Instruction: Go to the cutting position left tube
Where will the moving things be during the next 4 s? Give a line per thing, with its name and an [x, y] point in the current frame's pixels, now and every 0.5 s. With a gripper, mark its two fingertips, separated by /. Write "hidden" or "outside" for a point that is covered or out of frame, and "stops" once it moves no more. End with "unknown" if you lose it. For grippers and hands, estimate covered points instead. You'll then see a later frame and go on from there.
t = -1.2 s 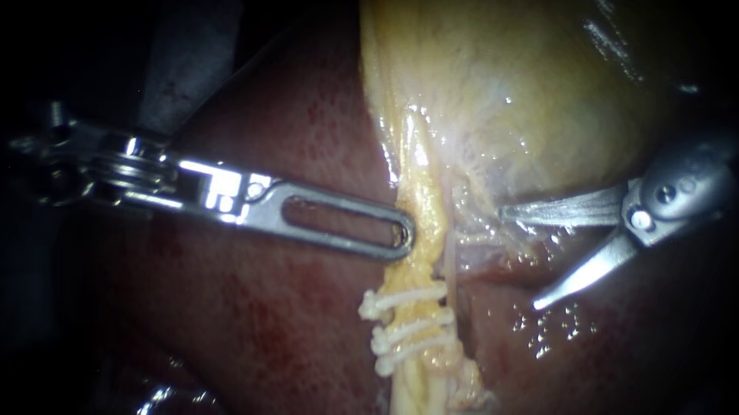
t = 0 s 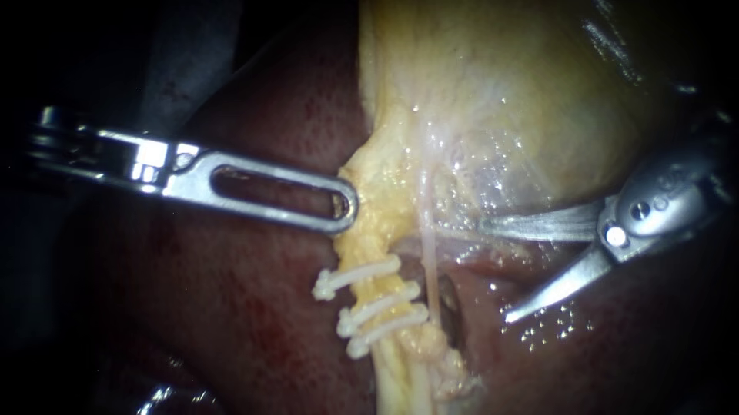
left gripper: [357, 207]/[350, 204] [357, 209]/[350, 205] [358, 213]/[351, 210] [363, 219]/[354, 214] [364, 220]/[355, 215] stops
right gripper: [479, 226]/[507, 319] [445, 216]/[471, 307] [428, 256]/[450, 337] [418, 260]/[433, 335] [404, 261]/[415, 336] [394, 266]/[388, 339] [390, 270]/[375, 341] [392, 266]/[364, 336] [392, 264]/[355, 333]

